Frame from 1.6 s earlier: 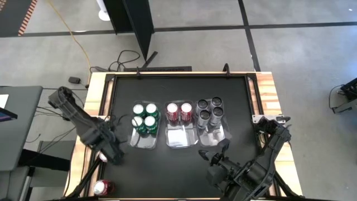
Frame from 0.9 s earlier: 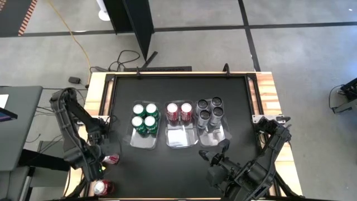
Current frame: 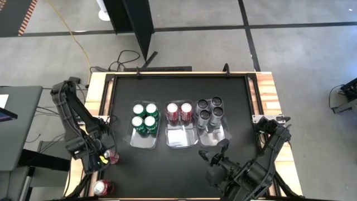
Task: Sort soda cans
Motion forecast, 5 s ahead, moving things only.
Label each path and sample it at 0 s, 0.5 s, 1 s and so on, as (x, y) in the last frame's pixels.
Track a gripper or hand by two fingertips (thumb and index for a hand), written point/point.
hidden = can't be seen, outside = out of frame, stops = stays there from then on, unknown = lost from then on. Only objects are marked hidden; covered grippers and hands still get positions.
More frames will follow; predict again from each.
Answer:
red soda can: (109, 158) (109, 158) (109, 158) (109, 158) (125, 147) (154, 134) (170, 130) (171, 128) (172, 127) (173, 126) (174, 124)
left gripper: (112, 165)/(113, 146) (113, 165)/(114, 148) (113, 164)/(114, 151) (112, 165)/(113, 152) (126, 154)/(127, 141) (155, 142)/(156, 128) (171, 140)/(172, 126) (172, 138)/(174, 124) (173, 137)/(175, 123) (173, 136)/(176, 123) (175, 135)/(177, 121)

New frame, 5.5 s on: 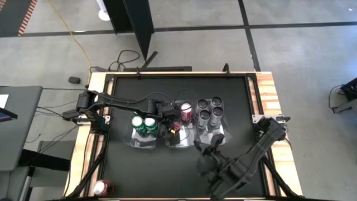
left gripper: (175, 133)/(176, 120) (175, 133)/(176, 120) (175, 133)/(176, 120) (175, 133)/(176, 120) (175, 133)/(176, 120) (175, 133)/(176, 120) (175, 133)/(176, 120) (175, 133)/(176, 120) (175, 134)/(177, 118) (168, 139)/(171, 119) (144, 146)/(146, 125)
right gripper: (195, 141)/(221, 135) (197, 156)/(220, 143) (188, 150)/(207, 135) (179, 144)/(194, 127) (174, 140)/(188, 122) (175, 139)/(190, 120) (176, 139)/(190, 120) (176, 137)/(190, 119) (176, 139)/(188, 121) (178, 144)/(184, 126) (183, 147)/(183, 131)

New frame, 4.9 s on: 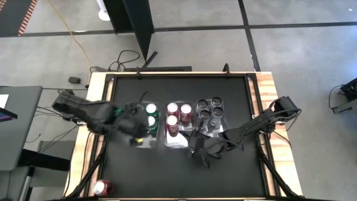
red soda can: (104, 188) hidden hidden hidden (104, 188) hidden hidden hidden hidden (141, 161) (166, 133)
left gripper: (147, 141)/(150, 120) (131, 167)/(134, 147) (115, 193)/(118, 174) (109, 197)/(114, 176) (106, 198)/(111, 179) (107, 197)/(111, 180) (109, 196)/(110, 182) (118, 189)/(118, 176) (129, 181)/(127, 168) (145, 167)/(141, 154) (171, 139)/(168, 126)
right gripper: (183, 147)/(184, 132) (181, 145)/(182, 128) (179, 143)/(180, 125) (178, 142)/(178, 123) (178, 142)/(176, 122) (178, 142)/(177, 123) (178, 143)/(177, 123) (181, 138)/(188, 120) (185, 131)/(203, 115) (189, 126)/(214, 111) (190, 131)/(215, 113)

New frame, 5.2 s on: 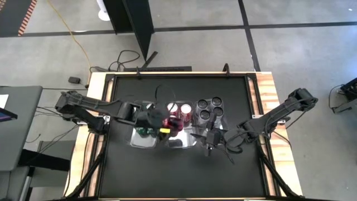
red soda can: (173, 124) (178, 118) (176, 114) (177, 118) (175, 123) (181, 127) (186, 128) (186, 125) stops
left gripper: (178, 131)/(177, 117) (182, 125)/(181, 112) (181, 121)/(180, 109) (181, 124)/(181, 112) (176, 132)/(178, 117) (182, 139)/(185, 122) (190, 140)/(187, 123) (192, 137)/(186, 122) (192, 133)/(184, 120) stops
right gripper: (190, 134)/(215, 114) (182, 133)/(203, 115) (173, 125)/(192, 112) (174, 127)/(194, 116) (190, 142)/(197, 127) (200, 144)/(206, 126) (204, 146)/(211, 129) stops

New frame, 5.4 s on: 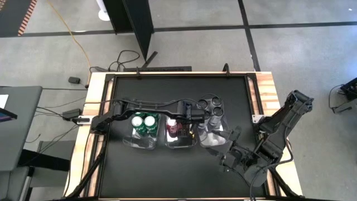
left gripper: (194, 135)/(183, 119) (192, 138)/(184, 119) (182, 145)/(178, 123) (144, 152)/(137, 132) (128, 155)/(122, 138) (126, 154)/(121, 141) (132, 151)/(128, 143) (137, 151)/(134, 145) (137, 154)/(135, 148) (135, 157)/(133, 151) (132, 157)/(131, 151)
right gripper: (206, 148)/(212, 131) (207, 149)/(213, 132) (211, 149)/(216, 133) (218, 140)/(220, 136) (219, 140)/(221, 138) (225, 140)/(226, 139) stops

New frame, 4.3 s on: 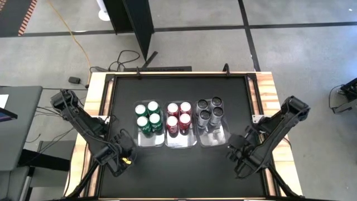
left gripper: (136, 157)/(134, 151) (132, 157)/(131, 151) (132, 156)/(131, 150) (133, 161)/(130, 149) (137, 154)/(119, 138) (137, 144)/(117, 124) (131, 130)/(117, 117) (132, 122)/(125, 120) (137, 128)/(133, 127) (138, 126)/(135, 125) (139, 123)/(136, 121)
right gripper: (228, 141)/(230, 138) (228, 140)/(230, 138) (223, 141)/(225, 138) (225, 145)/(228, 141) (223, 153)/(229, 151) (213, 146)/(223, 141) (223, 128)/(231, 124) (230, 124)/(235, 121) (227, 124)/(231, 122) (226, 124)/(229, 122) (225, 125)/(228, 123)
human hand: outside outside outside outside outside outside outside (308, 36)/(302, 40) (317, 76)/(311, 77) outside outside

